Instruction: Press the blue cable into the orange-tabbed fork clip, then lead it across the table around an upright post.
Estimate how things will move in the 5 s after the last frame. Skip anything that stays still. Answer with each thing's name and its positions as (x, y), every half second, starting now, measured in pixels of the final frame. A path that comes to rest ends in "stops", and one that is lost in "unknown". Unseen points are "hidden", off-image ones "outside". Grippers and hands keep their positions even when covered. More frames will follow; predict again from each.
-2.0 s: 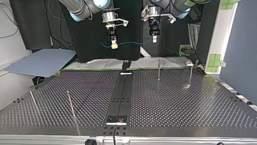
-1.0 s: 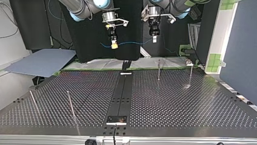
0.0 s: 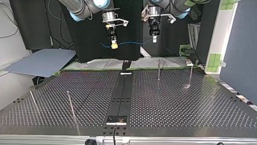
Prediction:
robot's left gripper: (155, 42) (155, 42) (155, 42) (155, 42) (155, 42) (155, 42) (155, 42) (155, 42) (155, 42) (155, 36) (155, 36)

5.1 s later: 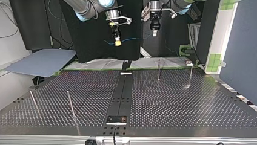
blue cable: (147, 39) (147, 38) (146, 43) (146, 47) (146, 51) (146, 54) (146, 56) (146, 57) (146, 59) (147, 61) (146, 61)
robot's left gripper: (155, 36) (155, 36) (158, 39) (158, 42) (161, 45) (164, 50) (166, 54) (165, 55) (166, 59) (168, 63) (169, 64)
robot's right gripper: (118, 43) (118, 37) (115, 45) (117, 53) (122, 57) (124, 58) (122, 58) (122, 61) (122, 62) (122, 64) (120, 64)

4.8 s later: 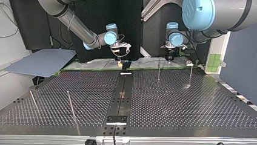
blue cable: (147, 61) (146, 61) (145, 61) (144, 62) (142, 65) (142, 67) stops
robot's left gripper: (169, 64) (168, 64) (169, 68) (170, 70) (171, 71) (173, 72) (172, 68) (168, 64) (167, 62) (166, 58) (164, 58)
robot's right gripper: (121, 64) (119, 64) (116, 65) (114, 69) (107, 71) stops

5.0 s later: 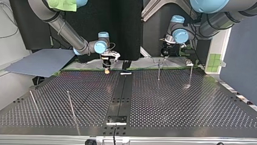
blue cable: (142, 68) (142, 68) (142, 68) (143, 67) (145, 67) (146, 66) (148, 66) stops
robot's left gripper: (164, 58) (163, 58) (162, 58) (158, 58) (157, 60) (155, 61) (152, 62) (149, 64) (149, 69) (152, 69) (152, 69)

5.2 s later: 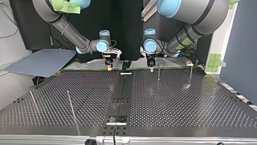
blue cable: (149, 66) (149, 66) (147, 67) (145, 68) (143, 70) (140, 76) (137, 82) (133, 91) (126, 95) (119, 98) (113, 99)
robot's left gripper: (152, 70) (151, 70) (150, 70) (148, 70) (140, 71) (142, 75) (142, 86) (142, 96) (138, 104) (131, 111) (119, 112)
robot's right gripper: (110, 67) (110, 67) (111, 67) (109, 70) (110, 74) (108, 81) (104, 88) (95, 100) (76, 108) (63, 107) (49, 107)

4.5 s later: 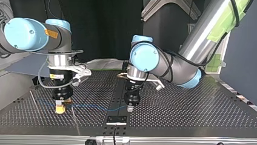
blue cable: (119, 98) (113, 99) (106, 100) (102, 100) (101, 97) (105, 94) (108, 91) (110, 89) (110, 89) stops
robot's left gripper: (131, 111) (119, 112) (107, 117) (95, 114) (94, 110) (95, 105) (96, 101) (101, 95) (100, 96) (101, 97) (102, 97)
robot's right gripper: (63, 107) (49, 107) (38, 108) (30, 107) (32, 105) (39, 103) (51, 96) (58, 89) (65, 79) (69, 70) (70, 65)

